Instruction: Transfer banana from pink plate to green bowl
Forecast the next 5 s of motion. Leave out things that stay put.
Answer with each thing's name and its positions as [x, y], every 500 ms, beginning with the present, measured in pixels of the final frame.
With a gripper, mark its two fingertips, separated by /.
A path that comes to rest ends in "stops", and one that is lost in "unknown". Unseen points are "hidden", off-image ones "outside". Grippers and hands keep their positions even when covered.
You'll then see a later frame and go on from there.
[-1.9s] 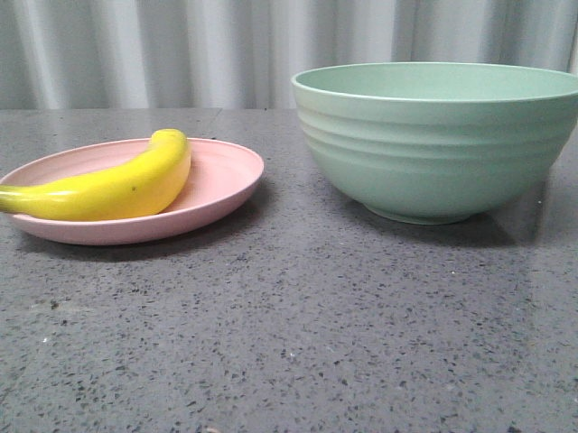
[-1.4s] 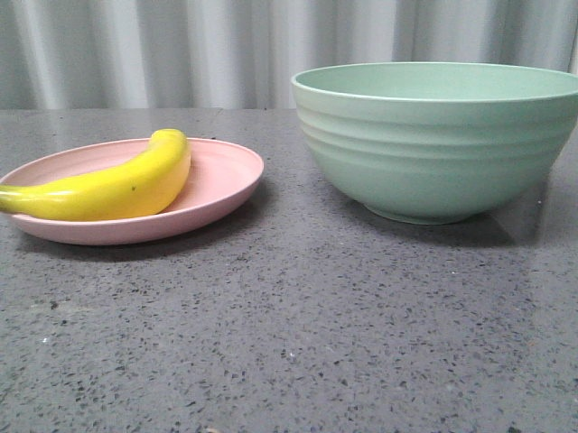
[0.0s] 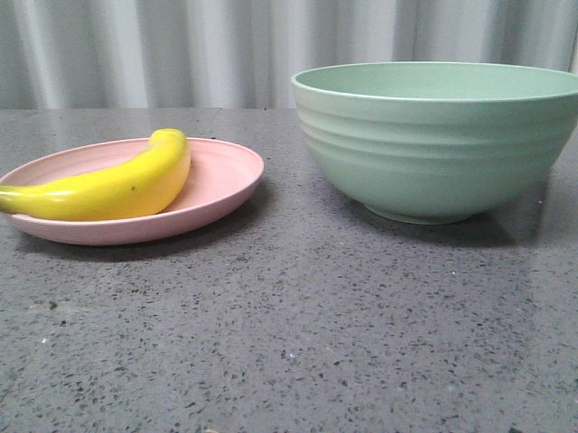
yellow banana: [119, 184] [119, 184] [119, 184] [119, 184] [119, 184] [119, 184] [119, 184] [119, 184] [117, 175] [224, 74] [286, 54]
left black gripper: outside outside outside outside outside [40, 60]/[2, 43] [117, 143]/[68, 116] [173, 208]/[122, 171] [168, 201]/[119, 162] [286, 106]/[232, 66] [365, 86]/[307, 47]

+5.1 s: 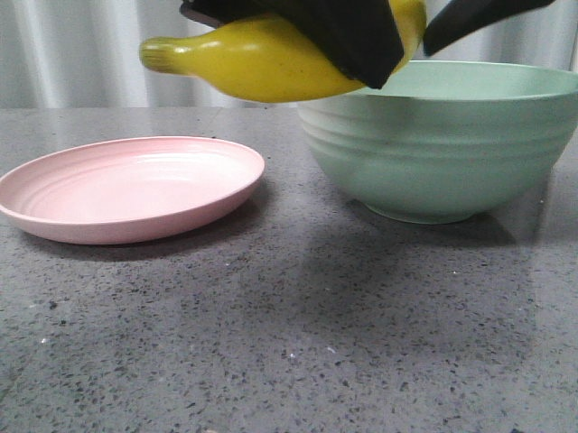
yellow banana: [296, 54] [298, 54] [323, 42] [412, 61] [433, 96] [428, 100] [424, 104] stops
right black gripper: [427, 51]/[390, 25] [416, 46]/[384, 22] [412, 25]/[379, 7] outside [479, 28]/[411, 29] outside outside outside outside outside outside

